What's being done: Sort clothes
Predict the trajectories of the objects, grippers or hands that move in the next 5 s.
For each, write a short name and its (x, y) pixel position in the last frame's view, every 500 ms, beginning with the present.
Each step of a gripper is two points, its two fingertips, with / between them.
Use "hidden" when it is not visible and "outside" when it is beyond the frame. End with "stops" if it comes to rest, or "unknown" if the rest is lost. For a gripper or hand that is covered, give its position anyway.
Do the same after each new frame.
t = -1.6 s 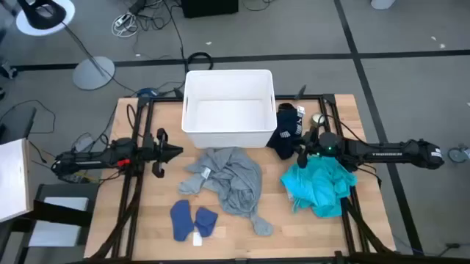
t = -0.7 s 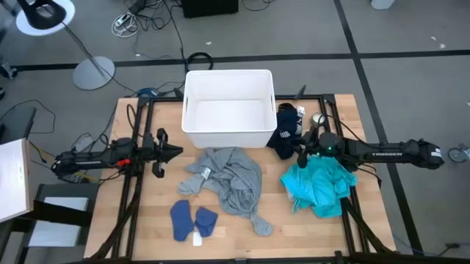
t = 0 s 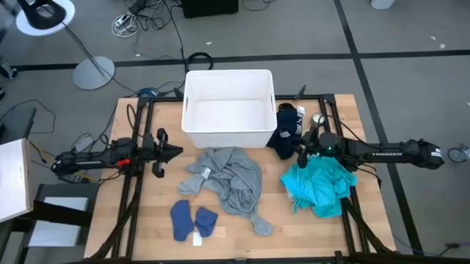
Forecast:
blue sock with tag: (182, 221) (182, 221) (182, 221) (182, 221) (182, 221) (182, 221) (182, 221) (182, 221) (182, 221) (181, 219) (178, 203)
robot's left gripper: (183, 149)/(183, 151) (183, 149)/(183, 151) (183, 149)/(183, 151) (180, 147)/(180, 149) (167, 130)/(166, 132) (190, 144)/(190, 146) (187, 179)/(188, 181) (184, 190)/(185, 192) (180, 198)/(184, 203) (180, 205)/(181, 206) (182, 192)/(182, 192)

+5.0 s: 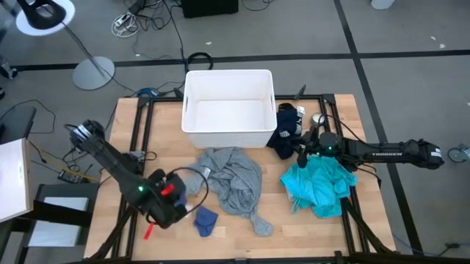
blue sock with tag: (178, 203) (197, 147) (215, 90) (219, 124) stops
grey sock: (192, 184) (192, 184) (192, 184) (192, 184) (192, 184) (192, 184) (192, 184) (194, 185) (205, 181) (217, 141) (218, 133)
robot's left gripper: (182, 192)/(182, 192) (202, 117)/(202, 117) (208, 76)/(211, 79) (199, 97)/(202, 103) (189, 147)/(192, 153) (194, 176)/(196, 181) (193, 177)/(194, 183) (198, 189)/(199, 190) (209, 190)/(209, 190) (219, 131)/(219, 131) (211, 81)/(212, 82)

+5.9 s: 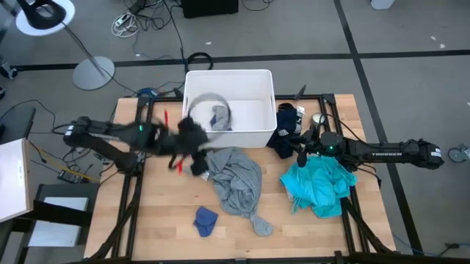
blue sock: (206, 221) (207, 220) (208, 220) (210, 213) (214, 180) (217, 147) (220, 128) stops
robot's left gripper: (211, 140)/(214, 147) (210, 190)/(211, 198) (205, 210)/(205, 217) (216, 206)/(216, 206) (222, 129)/(222, 129) (212, 85)/(214, 88) (210, 107)/(213, 112) (202, 152)/(203, 159) (200, 174)/(202, 180) (199, 175)/(201, 181) (200, 170)/(202, 176)
robot's right gripper: (286, 143)/(288, 138) (286, 143)/(288, 138) (286, 143)/(288, 138) (286, 143)/(288, 138) (286, 143)/(288, 138) (286, 143)/(288, 138) (286, 142)/(288, 138) (286, 142)/(288, 138) (284, 149)/(284, 144) (281, 178)/(280, 173) (265, 207)/(265, 203)

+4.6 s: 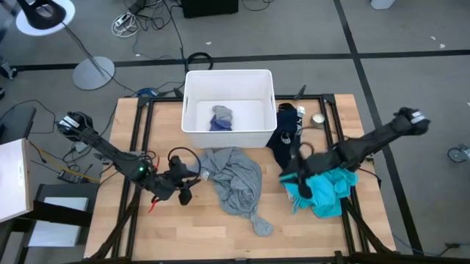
grey sock: (260, 224) (260, 224) (260, 223) (256, 209) (244, 158) (233, 106) (240, 124) stops
turquoise garment: (319, 184) (319, 184) (319, 184) (319, 184) (319, 184) (319, 184) (319, 184) (319, 184) (319, 184) (309, 180) (285, 158)
robot's left gripper: (199, 175)/(201, 180) (200, 171)/(202, 176) (202, 172)/(204, 178) (204, 174)/(205, 179) (207, 179)/(209, 185) (207, 177)/(209, 183) (219, 169)/(220, 175) (222, 157)/(224, 163) (224, 156)/(225, 162) (224, 157)/(225, 162) (224, 160)/(224, 166)
robot's right gripper: (280, 182)/(279, 177) (263, 210)/(262, 205) (256, 214)/(255, 211) (253, 197)/(253, 197) (236, 122)/(236, 122) (238, 83)/(238, 83) (251, 104)/(254, 97) (288, 134)/(292, 125) (308, 175)/(314, 167) (289, 187)/(293, 180) (274, 171)/(274, 170)

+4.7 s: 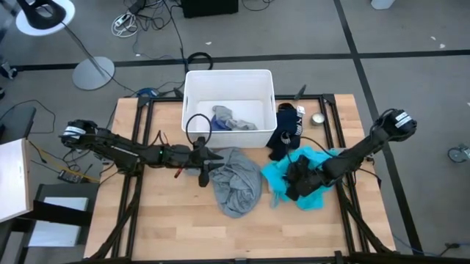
turquoise garment: (300, 176) (272, 142) (243, 108) (218, 85) (227, 106) (230, 111) stops
grey shirt: (232, 180) (232, 180) (232, 180) (232, 180) (232, 180) (232, 180) (233, 180) (235, 180) (239, 176) (244, 172) (244, 153)
robot's left gripper: (224, 158)/(225, 164) (224, 160)/(224, 166) (224, 160)/(224, 166) (223, 161)/(224, 167) (223, 161)/(223, 167) (223, 162)/(223, 168) (231, 174)/(231, 181) (247, 184)/(246, 190) (254, 185)/(254, 185) (256, 160)/(256, 160) (233, 62)/(233, 62)
robot's right gripper: (282, 176)/(282, 175) (266, 160)/(267, 160) (257, 90)/(257, 89) (223, 66)/(224, 64) (246, 88)/(251, 82) (274, 106)/(278, 98) (299, 133)/(304, 125) (294, 167)/(299, 160) (281, 181)/(286, 176) (274, 187)/(278, 180) (271, 188)/(275, 182)

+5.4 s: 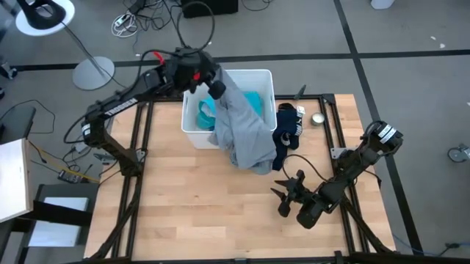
grey shirt: (242, 130) (243, 139) (244, 139) (244, 139) (245, 139) (250, 139) (258, 115) (252, 114) (243, 122) stops
robot's left gripper: (218, 65)/(219, 65) (222, 86)/(225, 91) (233, 140)/(234, 146) (233, 159)/(236, 164) (245, 156)/(248, 160) (271, 154)/(271, 154) (265, 85)/(265, 85) (232, 71)/(232, 71) (223, 96)/(223, 96) (225, 105)/(226, 106) (243, 109)/(244, 113)

